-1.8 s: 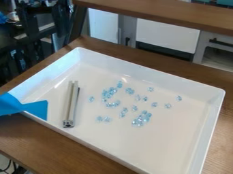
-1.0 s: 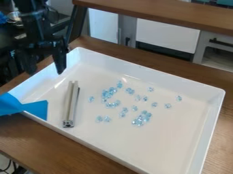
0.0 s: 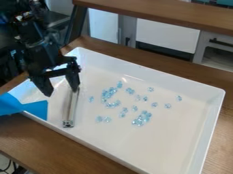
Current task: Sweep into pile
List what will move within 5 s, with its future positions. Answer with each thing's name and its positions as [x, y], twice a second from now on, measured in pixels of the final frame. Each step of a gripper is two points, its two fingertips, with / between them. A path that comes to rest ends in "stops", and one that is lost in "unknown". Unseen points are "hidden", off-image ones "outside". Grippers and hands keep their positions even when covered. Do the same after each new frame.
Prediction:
silver aluminum bar: [71, 104] [71, 104] [71, 104] [75, 101] [92, 97] [111, 96] [140, 100] [169, 105] [171, 92] [156, 76] [100, 81]
light blue beads: [128, 105] [128, 105] [128, 105] [129, 104] [129, 104] [134, 104] [153, 106] [175, 109] [183, 110] [187, 112] [187, 112]
black robot gripper: [49, 97]/[75, 92] [59, 101]/[83, 98] [62, 105]/[80, 105] [69, 105]/[83, 106] [86, 102]/[99, 101] [105, 101]/[119, 100] [133, 105]/[147, 103] [162, 111]/[176, 108] [164, 99]/[179, 96] [149, 84]/[165, 81] [93, 88]/[109, 87]

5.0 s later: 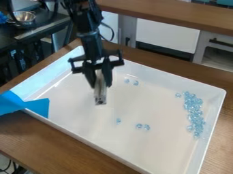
silver aluminum bar: [100, 81] [106, 101] [130, 113] [163, 115] [183, 109] [126, 63] [117, 73] [109, 82] [130, 92] [159, 102] [187, 113]
light blue beads: [187, 112] [187, 112] [188, 112] [190, 112] [191, 112] [191, 112] [191, 112] [191, 112] [193, 113] [196, 114] [199, 114]
black robot gripper: [93, 88]/[109, 87] [99, 107]/[114, 107] [123, 118]/[138, 118] [155, 120]/[171, 118] [174, 115]/[191, 112] [119, 71]/[134, 68] [110, 78]/[124, 78] [101, 85]/[114, 88] [122, 95]/[135, 98] [150, 105]/[165, 109] [179, 116]/[194, 119]

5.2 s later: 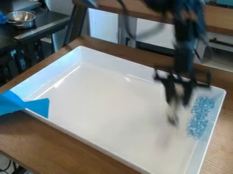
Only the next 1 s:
silver aluminum bar: [177, 100] [107, 78] [52, 97]
black robot gripper: [169, 104]/[185, 106] [99, 81]/[115, 83] [40, 93]/[58, 91]

